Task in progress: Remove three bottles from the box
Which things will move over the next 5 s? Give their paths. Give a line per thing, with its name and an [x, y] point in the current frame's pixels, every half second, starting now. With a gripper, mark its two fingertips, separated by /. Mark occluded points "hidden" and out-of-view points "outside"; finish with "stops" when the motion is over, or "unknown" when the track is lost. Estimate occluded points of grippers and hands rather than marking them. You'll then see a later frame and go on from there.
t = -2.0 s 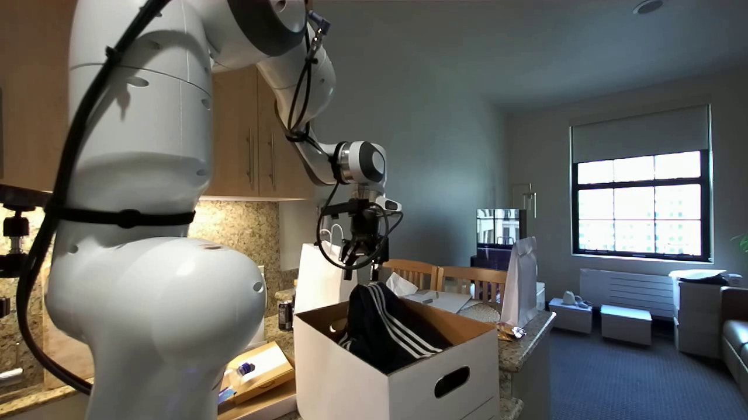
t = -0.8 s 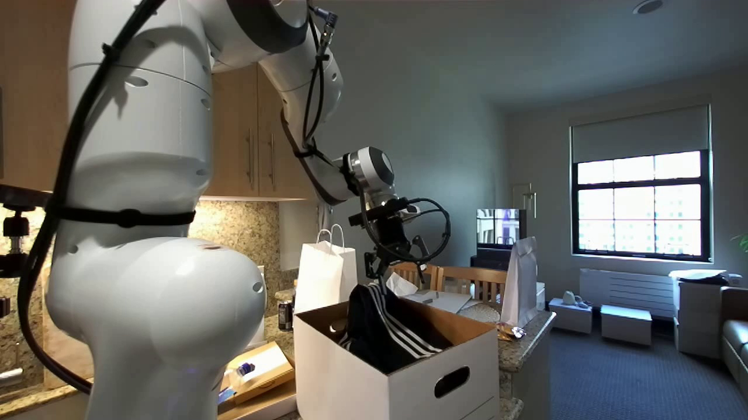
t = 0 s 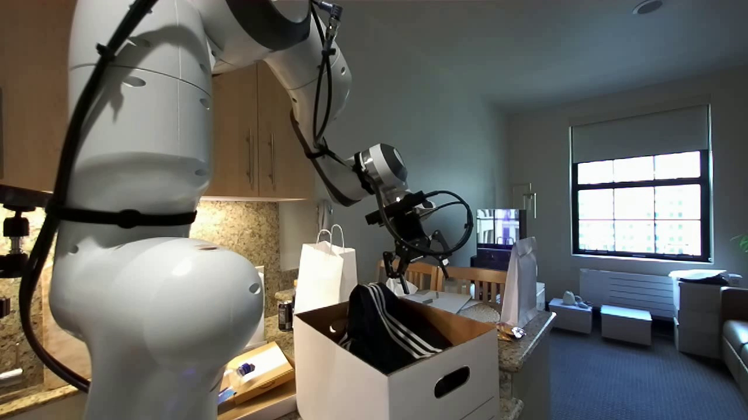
gripper: [447, 278]/[410, 293] [439, 286]/[399, 295] [421, 310]/[381, 312] [407, 324]/[371, 322] [408, 345]/[370, 344] [410, 387]/[369, 386] [410, 400]/[370, 398] [411, 402]/[371, 402] [415, 396]/[377, 399] [416, 393]/[378, 397] [416, 402]/[377, 405]

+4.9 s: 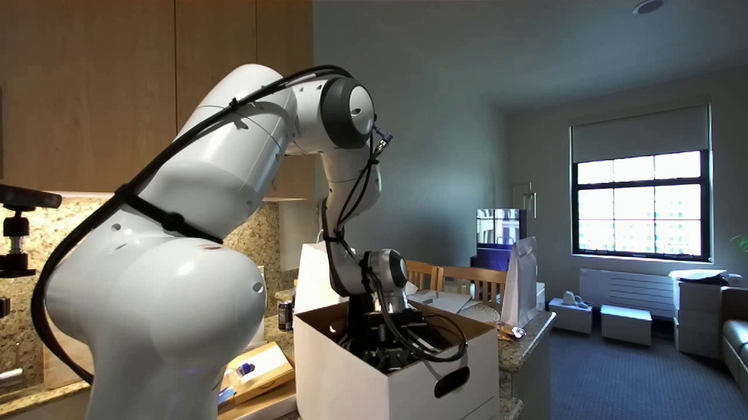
clear bottle with blue cap: hidden hidden hidden hidden hidden [383, 366] [373, 336] [377, 307] [381, 281] [379, 270] [378, 271]
black garment with white stripes: [393, 337] [392, 340] [392, 341] [392, 341] [392, 339] [392, 337] [392, 334] [390, 330] [388, 323] stops
gripper: [417, 399]/[378, 402] outside outside outside [413, 415]/[387, 417] [402, 372]/[378, 375] [389, 342]/[367, 345] [394, 306]/[374, 309] [402, 275]/[381, 279] [398, 263]/[378, 267] [397, 265]/[378, 269]

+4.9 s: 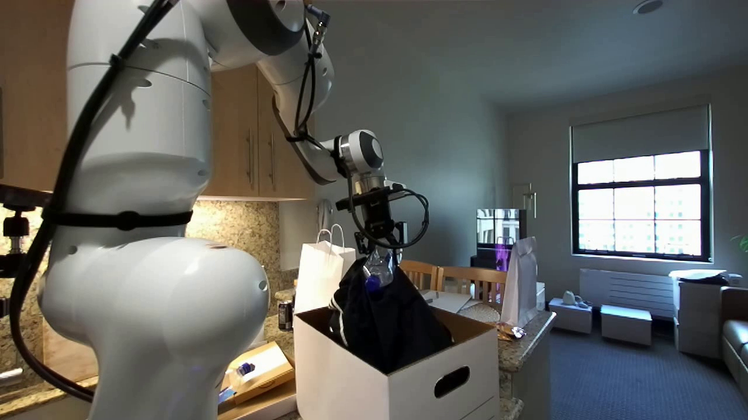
clear bottle with blue cap: [379, 270] [376, 276] [387, 303] [402, 341] [406, 349] [406, 349] [406, 349] hidden hidden hidden hidden
black garment with white stripes: [387, 318] [385, 322] [381, 327] [376, 333] [375, 334] stops
gripper: [397, 265]/[378, 269] [396, 272]/[377, 275] [396, 275]/[378, 276] [407, 293]/[383, 294] [403, 304]/[388, 304] [431, 311]/[402, 311] [437, 345]/[406, 343] [428, 362]/[397, 359] [401, 350]/[372, 349] [410, 347]/[381, 345] [412, 345]/[388, 343]

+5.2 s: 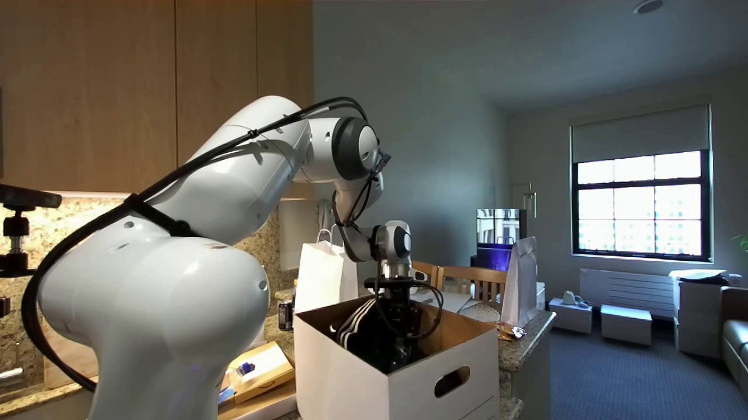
clear bottle with blue cap: hidden hidden hidden hidden hidden hidden hidden hidden hidden [397, 367] [395, 341]
gripper: [407, 347]/[389, 346] [407, 349]/[390, 347] [418, 361]/[389, 358] [412, 365]/[388, 362] [402, 363]/[389, 362] [389, 348]/[386, 348] [412, 361]/[393, 359] [414, 356]/[383, 352] [409, 359]/[387, 356] [405, 353]/[389, 352] [404, 324]/[389, 323]

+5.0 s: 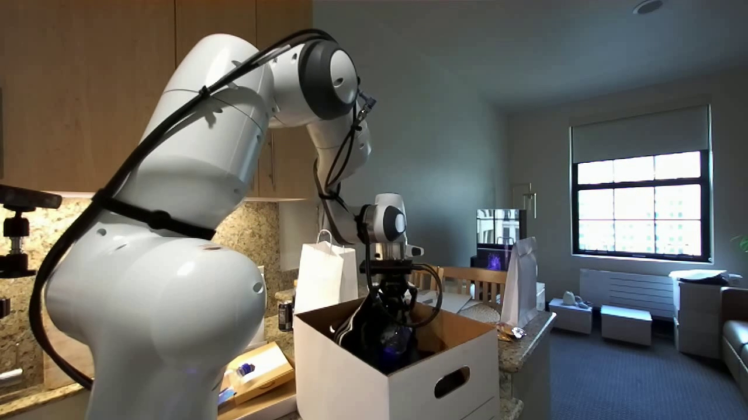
clear bottle with blue cap: [395, 341] [402, 350] [407, 356] hidden hidden hidden hidden hidden [403, 340] [407, 308] [405, 280]
black garment with white stripes: [376, 335] [376, 336] [376, 337] [376, 339] [376, 342] [376, 344] [376, 345] [377, 344] [382, 339] [390, 333] [396, 328]
gripper: [404, 324]/[389, 323] [408, 287]/[392, 287] [428, 322]/[404, 321] [431, 364]/[398, 362] [425, 353]/[395, 355] [414, 362]/[384, 365] [416, 370]/[395, 371] [415, 368]/[397, 369] [419, 333]/[401, 334] [433, 289]/[415, 291] [424, 281]/[406, 280]

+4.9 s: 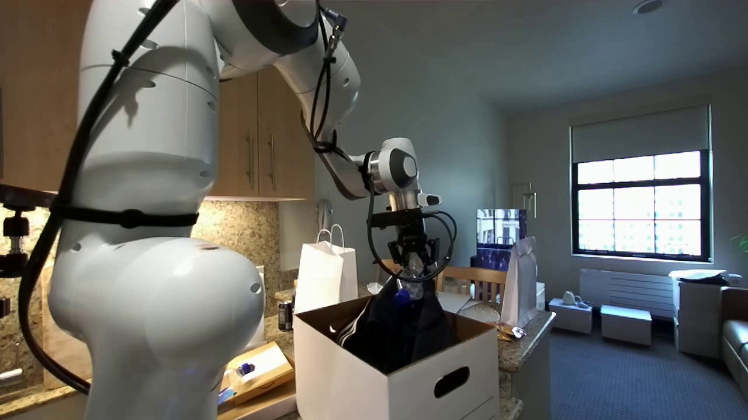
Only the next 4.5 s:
clear bottle with blue cap: [410, 280] [373, 283] [346, 304] [328, 309] [312, 308] [301, 298] [295, 291] [297, 285] [298, 287] [297, 300]
black garment with white stripes: [397, 328] [391, 328] [387, 336] [379, 335] [371, 332] [363, 328] [360, 330] [360, 327] [360, 327] [363, 333]
gripper: [428, 280]/[410, 280] [393, 282]/[374, 280] [362, 307]/[342, 305] [335, 322]/[314, 321] [326, 312]/[305, 313] [314, 296]/[296, 295] [313, 291]/[297, 289] [314, 282]/[299, 279] [315, 287]/[300, 284] [313, 304]/[300, 298]

